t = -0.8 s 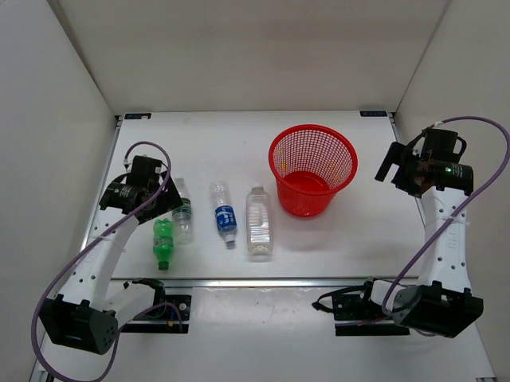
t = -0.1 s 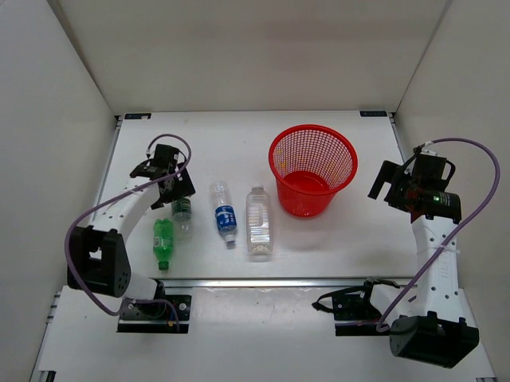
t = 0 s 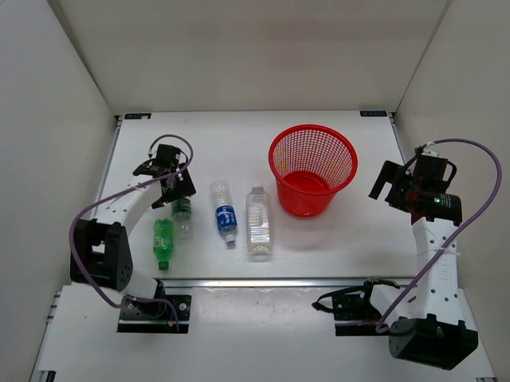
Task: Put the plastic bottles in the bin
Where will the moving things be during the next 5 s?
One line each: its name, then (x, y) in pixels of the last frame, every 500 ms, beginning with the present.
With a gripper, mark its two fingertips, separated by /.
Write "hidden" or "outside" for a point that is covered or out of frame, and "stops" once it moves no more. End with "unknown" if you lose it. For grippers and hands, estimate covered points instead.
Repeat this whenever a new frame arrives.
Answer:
green plastic bottle: (163, 243) (157, 244) (150, 246) (144, 248) (142, 249) hidden hidden (142, 249) stops
clear bottle with dark green label: (182, 210) (183, 207) (180, 180) (170, 141) (182, 108) (239, 104) (291, 103) (312, 150) (317, 178) (313, 175) (314, 174)
large clear square bottle: (259, 222) (259, 222) (259, 222) (260, 221) (262, 219) (281, 210) (304, 198) (347, 157) (342, 139) (311, 151) (302, 158)
robot's left gripper: (163, 204)/(188, 195) (177, 204)/(188, 201) (170, 177)/(186, 171) (157, 130)/(175, 121) (169, 105)/(187, 96) (217, 79)/(235, 73) (283, 101)/(299, 100) (282, 121)/(308, 122) (139, 172)/(165, 154) (128, 240)/(152, 222) (131, 252)/(154, 234)
robot's right gripper: (374, 192)/(404, 204) (358, 173)/(389, 179) (259, 199)/(284, 187) (253, 228)/(279, 218) (248, 227)/(273, 218) (255, 230)/(275, 221) (300, 218)/(317, 207) (329, 173)/(354, 170) (317, 149)/(339, 149) (308, 155)/(335, 151) (301, 151)/(328, 145)

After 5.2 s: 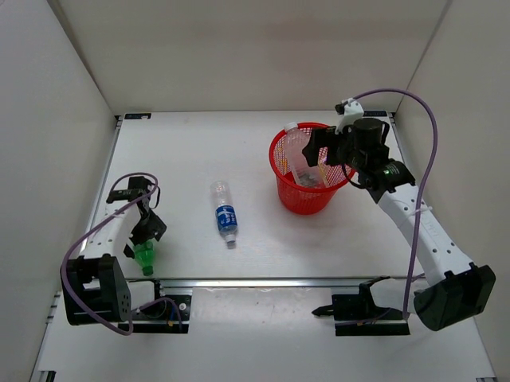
green plastic bottle: (143, 250) (147, 246) (161, 202) (281, 103) (329, 137) (332, 169) hidden (331, 177) (331, 177) (331, 177) (331, 182)
clear bottle with blue label: (224, 212) (224, 212) (224, 212) (224, 212) (224, 212) (224, 212) (224, 212) (224, 209) (232, 180) (323, 127) (332, 155)
robot's left gripper: (132, 256)/(156, 239) (136, 249)/(154, 236) (152, 199)/(167, 189) (269, 96)/(287, 92) (322, 125)/(347, 124) (270, 106)/(299, 102) (134, 209)/(159, 191) (129, 225)/(154, 206) (129, 213)/(155, 194) (179, 186)/(206, 177) (192, 176)/(219, 168)
robot's right gripper: (306, 150)/(333, 145) (315, 151)/(343, 147) (293, 159)/(321, 149) (363, 144)/(397, 147) (380, 153)/(414, 161) (323, 158)/(354, 153) (222, 192)/(244, 176) (211, 207)/(229, 196) (215, 169)/(226, 162) (332, 99)/(347, 96) (322, 145)/(336, 144)

